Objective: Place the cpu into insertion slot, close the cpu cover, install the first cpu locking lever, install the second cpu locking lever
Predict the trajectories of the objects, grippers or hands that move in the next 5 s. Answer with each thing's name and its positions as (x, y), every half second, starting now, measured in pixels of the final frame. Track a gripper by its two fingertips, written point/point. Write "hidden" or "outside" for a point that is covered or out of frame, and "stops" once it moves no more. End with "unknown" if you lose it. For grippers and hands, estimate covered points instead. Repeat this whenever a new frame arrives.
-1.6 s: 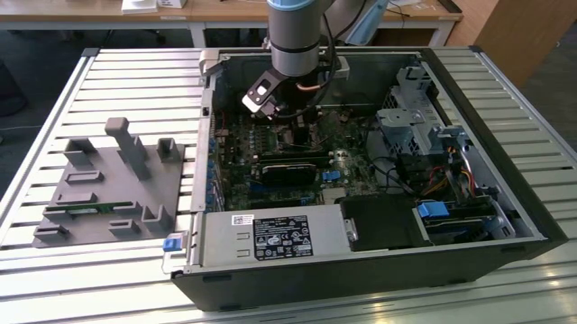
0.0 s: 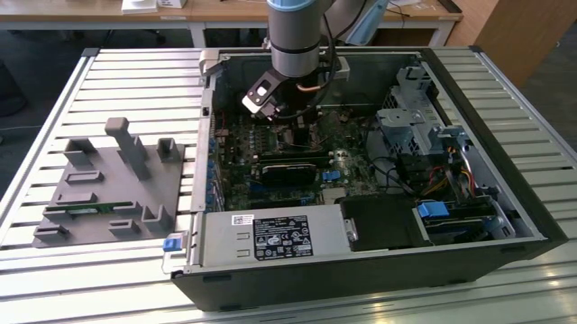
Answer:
gripper: (298, 152)/(295, 134) (298, 152)/(295, 134) (298, 149)/(295, 131) (298, 147)/(295, 130) (297, 145)/(295, 134) (296, 141)/(296, 138) stops

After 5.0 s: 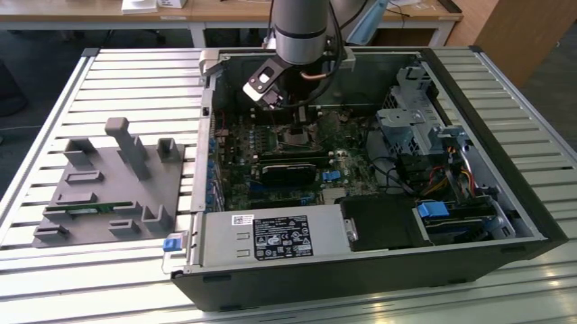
gripper: (296, 137)/(296, 137) (296, 137)/(296, 136) (297, 136)/(296, 135) (297, 135)/(296, 134) (297, 135)/(297, 135) (297, 136)/(297, 135) (298, 136)/(298, 135) (299, 132)/(299, 132) (299, 127)/(299, 127) stops

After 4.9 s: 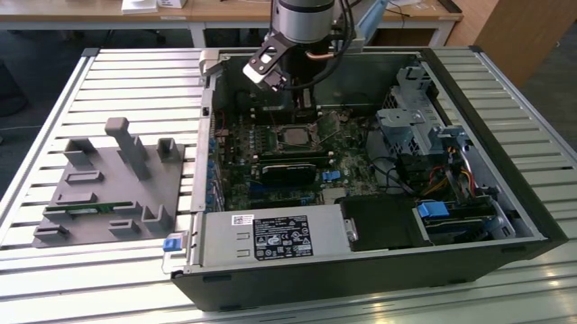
gripper: (300, 127)/(300, 126) (302, 127)/(301, 127) (303, 126)/(303, 125) (310, 125)/(309, 124) (317, 124)/(317, 124) (322, 124)/(321, 123) (327, 123)/(327, 123) (331, 123)/(331, 122) (334, 122)/(334, 122) stops

